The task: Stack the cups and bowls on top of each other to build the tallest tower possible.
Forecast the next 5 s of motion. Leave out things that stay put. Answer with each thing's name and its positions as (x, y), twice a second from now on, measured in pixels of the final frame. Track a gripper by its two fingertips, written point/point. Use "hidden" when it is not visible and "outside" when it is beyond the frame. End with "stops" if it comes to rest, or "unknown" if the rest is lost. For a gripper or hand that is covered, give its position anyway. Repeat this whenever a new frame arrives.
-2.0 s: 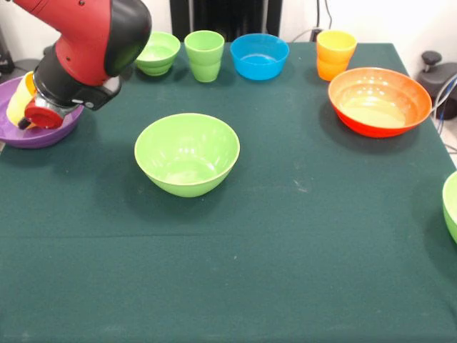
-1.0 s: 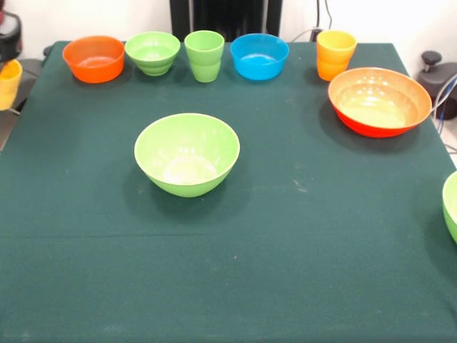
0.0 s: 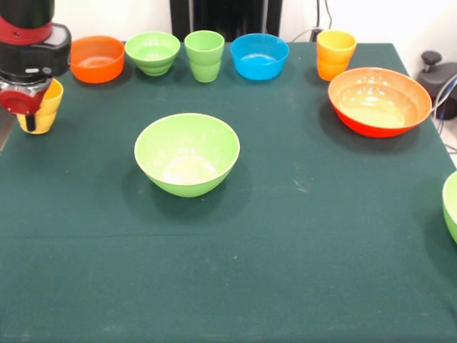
yellow cup: (38, 104) (41, 107) (44, 109) (45, 110) (42, 110) (38, 112) (37, 113) (38, 117) (47, 127) (61, 136) (72, 144)
robot gripper: (31, 130)/(36, 122) (36, 132)/(40, 125) (43, 135)/(46, 127) (46, 136)/(48, 128) (43, 137)/(45, 128) (39, 138)/(41, 130) (39, 140)/(40, 130) (39, 145)/(41, 136) (46, 155)/(49, 146) (58, 164)/(62, 155) (67, 172)/(72, 162)

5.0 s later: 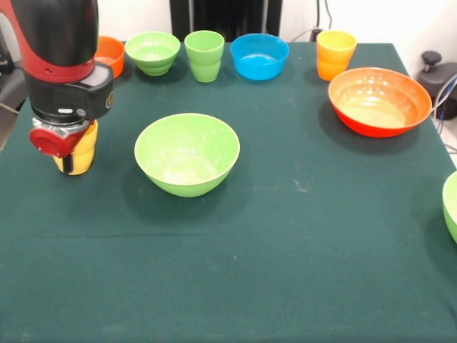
yellow cup: (73, 144) (90, 152) (109, 157) (115, 160) (118, 161) (132, 164) (148, 167) (158, 170) (161, 169) (168, 169) (176, 171)
large green bowl: (187, 154) (187, 154) (188, 154) (192, 154) (196, 155) (210, 156) (226, 156) (236, 156) (239, 155) (246, 155) (253, 155)
robot gripper: (68, 172)/(73, 163) (85, 179)/(90, 170) (103, 186)/(108, 176) (109, 188)/(114, 179) (111, 189)/(116, 180) (124, 193)/(131, 183) (141, 196)/(146, 186) (150, 199)/(156, 189) (151, 197)/(158, 187) (158, 197)/(164, 187) (165, 199)/(172, 189)

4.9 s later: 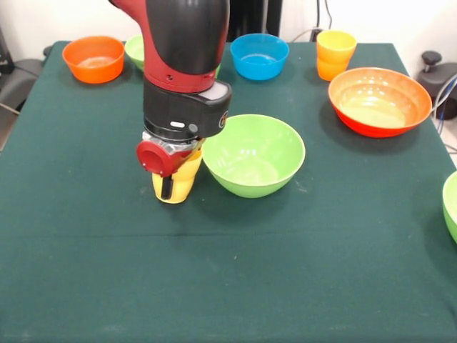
yellow cup: (176, 171) (177, 171) (143, 171) (97, 176) (60, 181) (37, 186) (32, 189) (27, 185) (22, 184) (18, 184) (15, 179)
robot gripper: (166, 199)/(172, 189) (163, 199)/(171, 188) (119, 197)/(134, 179) (71, 205)/(88, 186) (33, 219)/(55, 194) (14, 227)/(36, 198) (16, 228)/(29, 196) (6, 232)/(23, 198) (2, 233)/(19, 199) (0, 231)/(17, 199) (0, 220)/(17, 194)

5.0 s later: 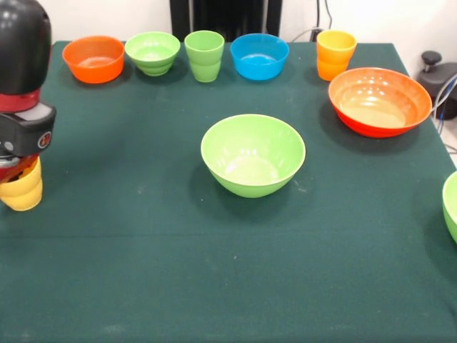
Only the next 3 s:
yellow cup: (15, 178) (26, 175) (40, 169) (46, 167) (61, 167) (113, 174) (142, 178)
robot gripper: (0, 219)/(17, 194) (1, 214)/(28, 190) (14, 207)/(49, 185) (19, 205)/(57, 184) (36, 206)/(73, 184) (88, 215)/(123, 191) (120, 219)/(152, 195)

